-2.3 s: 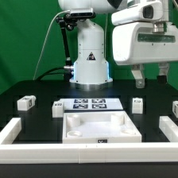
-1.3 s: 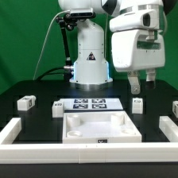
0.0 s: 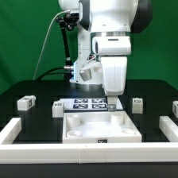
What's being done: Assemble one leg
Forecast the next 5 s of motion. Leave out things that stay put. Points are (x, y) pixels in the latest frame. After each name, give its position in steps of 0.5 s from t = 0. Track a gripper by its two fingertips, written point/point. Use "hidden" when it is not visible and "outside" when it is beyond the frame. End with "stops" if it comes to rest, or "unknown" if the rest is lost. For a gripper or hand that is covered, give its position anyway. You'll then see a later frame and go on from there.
white square tabletop: (100, 129) (100, 129) (100, 129) (100, 129) (94, 130) (93, 130) (111, 131) (130, 131) (132, 131) (135, 131) (135, 131)
gripper: (111, 111)/(109, 104) (110, 111)/(107, 104) (94, 120)/(94, 112) (97, 125)/(97, 116) (97, 122)/(97, 121) (96, 122)/(96, 121) (111, 123)/(111, 122) (129, 123)/(129, 122) (129, 124)/(129, 122) (130, 128)/(127, 118) (130, 128)/(127, 118)

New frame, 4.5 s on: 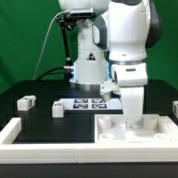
gripper: (130, 128)/(127, 118) (130, 128)/(127, 118) (138, 110)/(137, 102) (141, 108)/(141, 100) (147, 103)/(156, 96) (162, 100)/outside (162, 100)/outside (165, 99)/outside (166, 100)/outside (164, 102)/outside (167, 104)/outside

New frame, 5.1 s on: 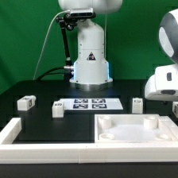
white tagged table leg: (176, 109) (176, 109) (176, 109) (176, 110) (176, 110) (173, 87) (174, 90) (163, 85) (160, 84) (153, 91) (150, 94)
gripper: (167, 104)/outside (166, 108)/outside (168, 109)/outside (174, 109)/outside (172, 106)/outside (169, 86)/outside (173, 91)/outside (156, 82)/(168, 80) (154, 82)/(167, 80) (145, 88)/(158, 87) (143, 89)/(155, 89)

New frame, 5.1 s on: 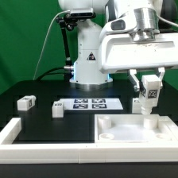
white tagged table leg: (150, 94) (156, 104) (162, 113) (163, 119) stops
gripper: (143, 90)/(155, 89) (154, 96)/(168, 95) (159, 111)/(172, 110) (154, 117)/(168, 115) (155, 117)/(169, 116) (147, 119)/(176, 116) (146, 114)/(176, 111) (145, 113)/(175, 109) (149, 113)/outside (154, 113)/(176, 107) (157, 112)/(170, 109)

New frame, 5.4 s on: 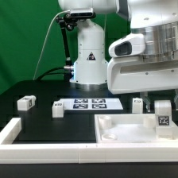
gripper: (155, 111)/(171, 110) (159, 110)/(172, 112) (160, 109)/(173, 113) (149, 112)/outside (146, 116)/outside (152, 116)/(173, 111) (155, 115)/(169, 112) (155, 114)/(170, 114) (156, 113)/(168, 115) (157, 112)/(169, 117) (152, 112)/(176, 117)

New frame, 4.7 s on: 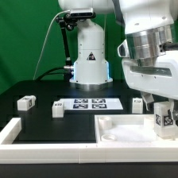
gripper: (155, 112)/(172, 117) (151, 112)/outside (150, 116)/outside (153, 116)/outside (158, 116)/(173, 114) (154, 116)/(168, 116) (162, 114)/(169, 117) (166, 113)/(171, 118) (159, 112)/outside (155, 113)/outside (156, 116)/outside

